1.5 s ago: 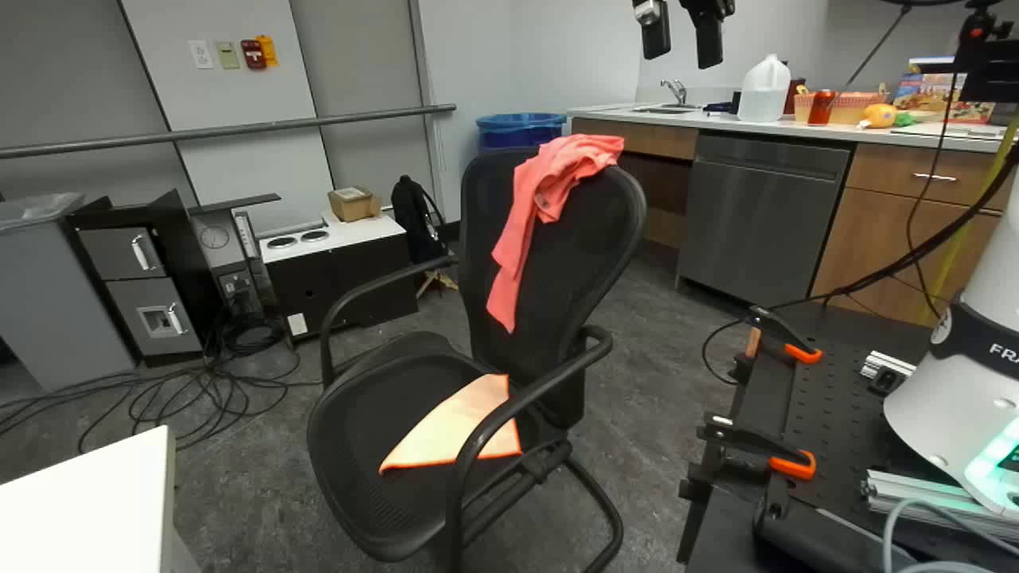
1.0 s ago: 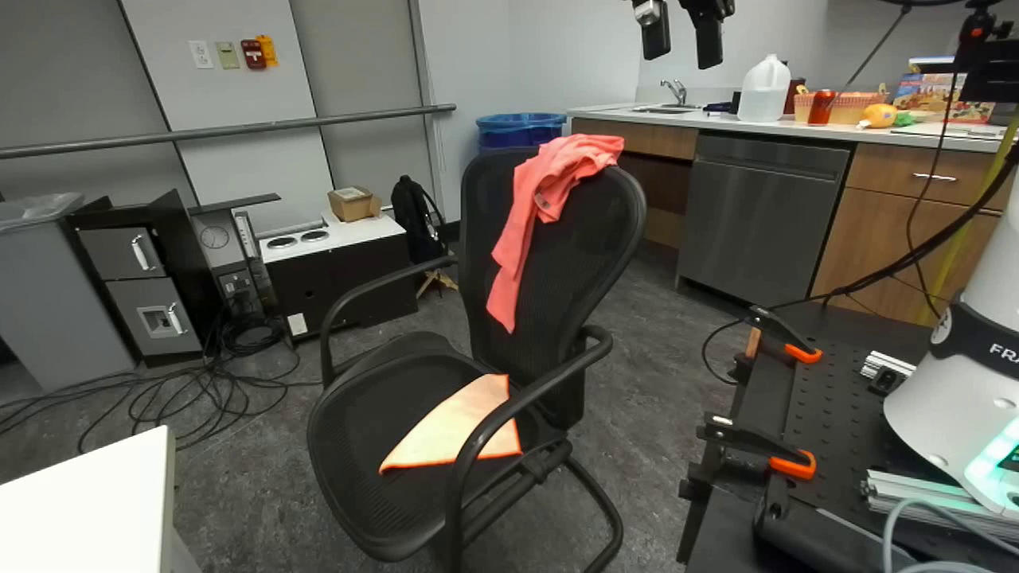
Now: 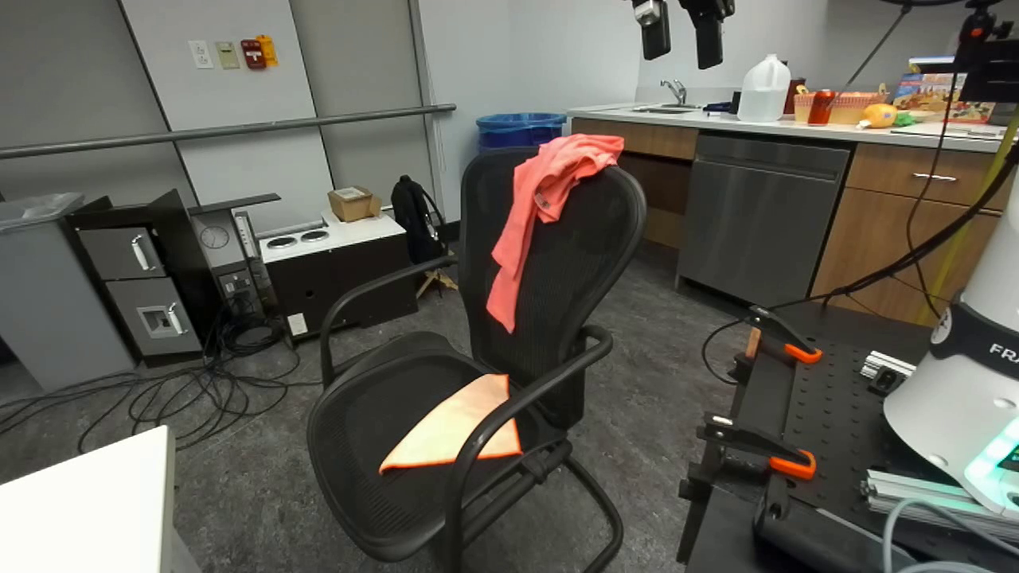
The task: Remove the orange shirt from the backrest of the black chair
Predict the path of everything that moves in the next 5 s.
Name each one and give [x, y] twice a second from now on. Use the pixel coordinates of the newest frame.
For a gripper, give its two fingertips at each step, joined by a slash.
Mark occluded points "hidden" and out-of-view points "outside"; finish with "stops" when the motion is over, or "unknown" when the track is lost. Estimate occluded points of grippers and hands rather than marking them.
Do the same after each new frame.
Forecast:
gripper: [708, 65]/[659, 58] [707, 65]/[658, 58] [667, 43]/[620, 41] [606, 11]/[563, 11] [576, 21]/[541, 33] [567, 67]/[541, 91] [567, 75]/[544, 103] [563, 87]/[541, 115] [558, 105]/[545, 138] [552, 134]/[548, 171] [550, 150]/[549, 187]

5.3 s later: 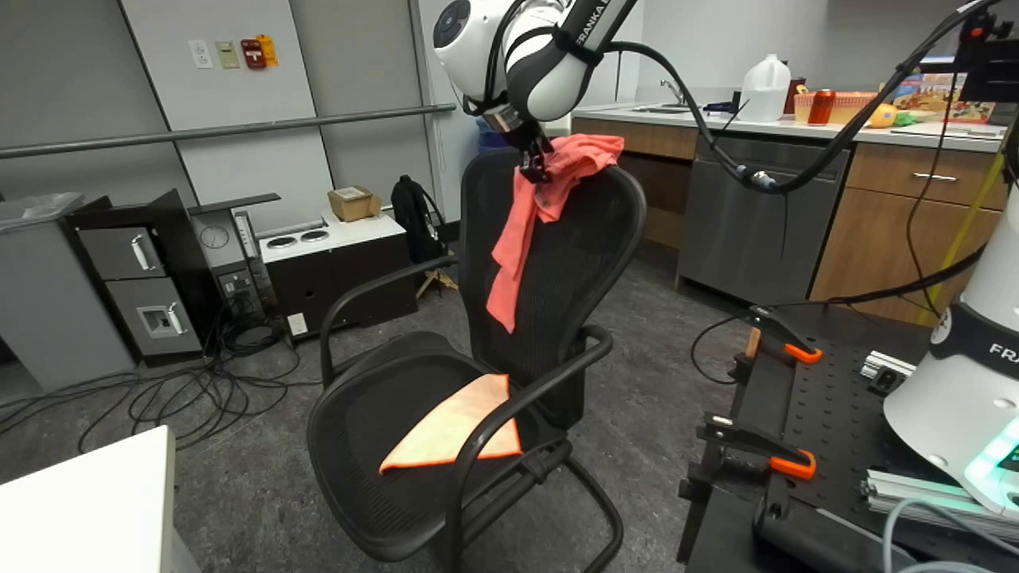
coral-orange shirt: [541, 205] [541, 203] [532, 196] [518, 195] [480, 219] [437, 247] [393, 276] [394, 283] [427, 305] [441, 348] [447, 357]
gripper: [549, 150]/[547, 179] [547, 156]/[546, 163] [522, 148]/[522, 149] [475, 120]/[474, 121] [426, 92]/[425, 93] [381, 52]/[380, 52] [352, 52]/[350, 52] [355, 51]/[353, 52] [394, 124]/[393, 124] [444, 233]/[443, 234] [439, 193]/[437, 193]

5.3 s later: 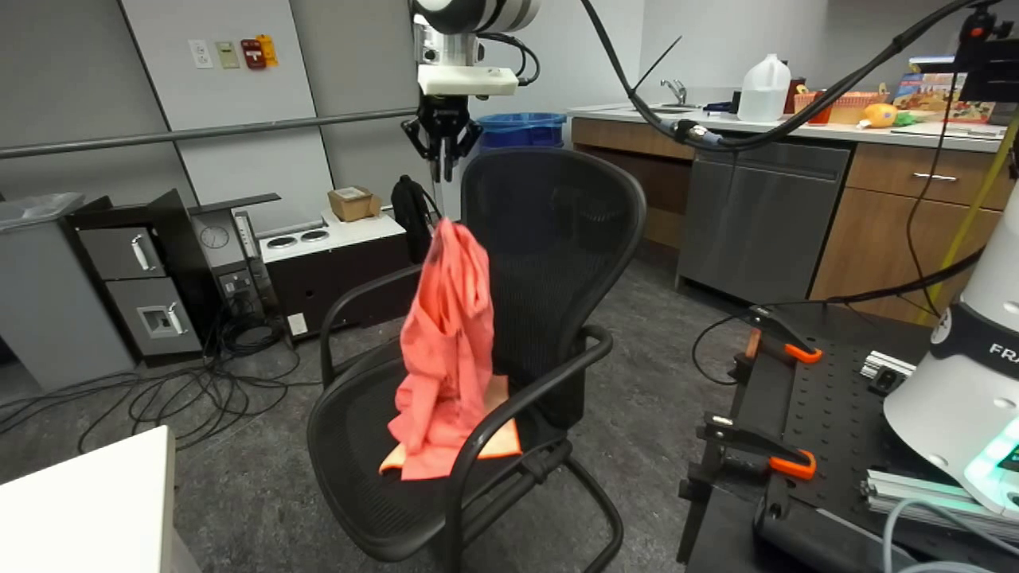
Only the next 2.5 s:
coral-orange shirt: [446, 353] [453, 407] stops
gripper: [447, 179]/[439, 180] [471, 162]/[436, 167] [482, 150]/[438, 157] [494, 147]/[451, 156] stops

